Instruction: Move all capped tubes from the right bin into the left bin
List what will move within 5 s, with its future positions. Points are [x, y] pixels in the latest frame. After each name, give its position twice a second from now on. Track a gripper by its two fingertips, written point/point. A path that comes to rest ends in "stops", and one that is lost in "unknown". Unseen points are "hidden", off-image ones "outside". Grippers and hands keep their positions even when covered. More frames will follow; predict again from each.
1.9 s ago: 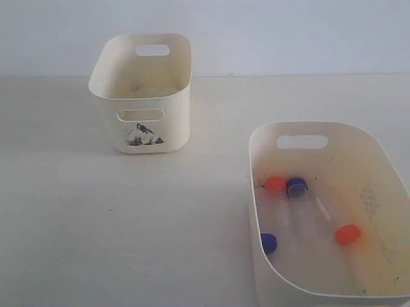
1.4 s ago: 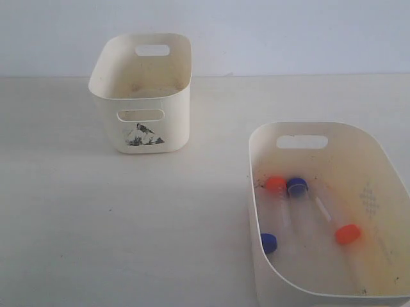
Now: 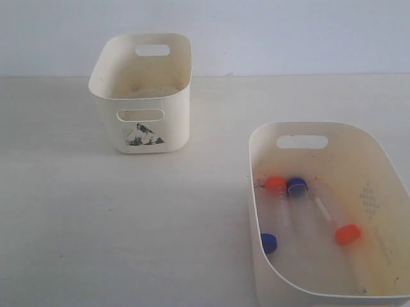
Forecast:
robot's right gripper: outside outside outside [408, 109]/[409, 109] [363, 154]/[363, 154] [341, 175]/[344, 174] [286, 175]/[315, 179] [290, 192]/[319, 196] [287, 200]/[315, 203] [290, 208]/[317, 209] [299, 221]/[327, 221]

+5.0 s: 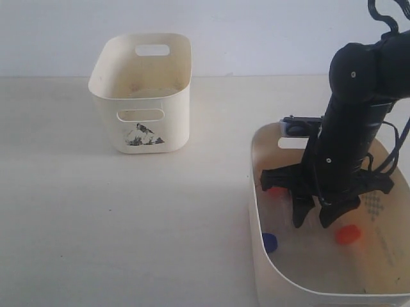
clear tube with blue cap: [302, 211] [302, 211] [302, 211] [303, 212] [304, 213] [288, 165] [268, 105] [256, 69] hidden [159, 89] hidden
robot's right gripper: [299, 221]/[327, 221] [301, 226]/[330, 226] [300, 226]/[328, 226] [298, 227]/[325, 228] [299, 236]/[320, 236] [305, 238]/[328, 238] [314, 175]/[337, 172] [203, 60]/[221, 58] [133, 53]/[152, 50] [126, 39]/[162, 38] [119, 27]/[119, 27]

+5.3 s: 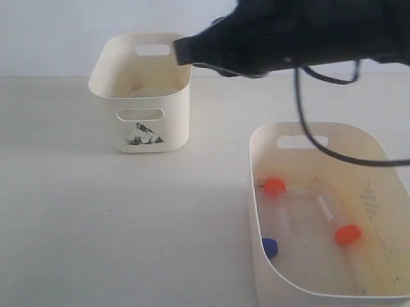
clear tube with orange cap: [280, 213] [280, 213] [280, 213] [280, 213] [280, 213] [280, 213] [280, 213] [280, 213] [280, 213] [280, 201] [281, 143]
robot's right gripper: [190, 52]/[190, 52] [349, 105]/[350, 105] [358, 153]/[359, 153] [328, 205]/[329, 205] [309, 209]/[310, 209] [309, 218]/[309, 218] [304, 223]/[306, 223] [281, 212]/[312, 213] [275, 216]/[305, 217] [273, 224]/[303, 227] [287, 240]/[309, 241]

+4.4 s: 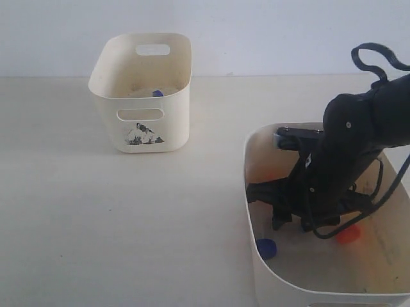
clear tube with orange cap: [280, 213] [281, 155] [283, 97] [284, 38] [188, 16] [137, 52] [137, 112] stops
robot's right gripper: [273, 222]/[302, 225] [282, 232]/[303, 233] [291, 192]/[315, 192] [263, 55]/[286, 56] [157, 31]/[180, 28] [115, 53]/[147, 49] [132, 57]/[133, 57] [327, 114]/[328, 114] [321, 221]/[322, 221] [319, 216]/[320, 216] [308, 226]/[309, 226]

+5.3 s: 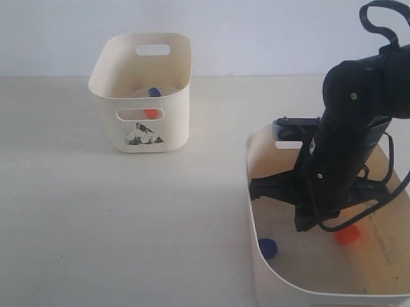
clear tube with blue cap: [265, 225] [263, 226] [262, 226] [262, 226] [260, 226] [260, 225] [285, 219] [290, 221] [283, 200] [264, 148] [190, 94]
robot's right gripper: [299, 224]/[300, 224] [298, 233]/[299, 233] [289, 225]/[290, 225] [271, 222]/[306, 221] [246, 217]/[310, 223] [248, 228]/[310, 233] [264, 231]/[297, 233] [271, 235]/[293, 236] [263, 212]/[286, 214] [272, 161]/[297, 162] [184, 75]/[206, 75]

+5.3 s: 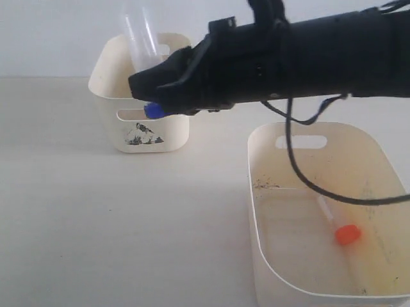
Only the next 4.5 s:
clear tube with blue cap: [145, 62] [141, 34] [140, 59] [141, 107] hidden hidden hidden hidden hidden hidden
robot's right gripper: [129, 83]/[149, 75] [119, 46]/[140, 40] [129, 41]/[169, 35] [187, 25]/[188, 25] [291, 57]/[291, 57] [187, 102]/[187, 102] [321, 151]/[321, 151] [328, 167]/[329, 167] [337, 186]/[338, 186] [333, 201]/[333, 201]

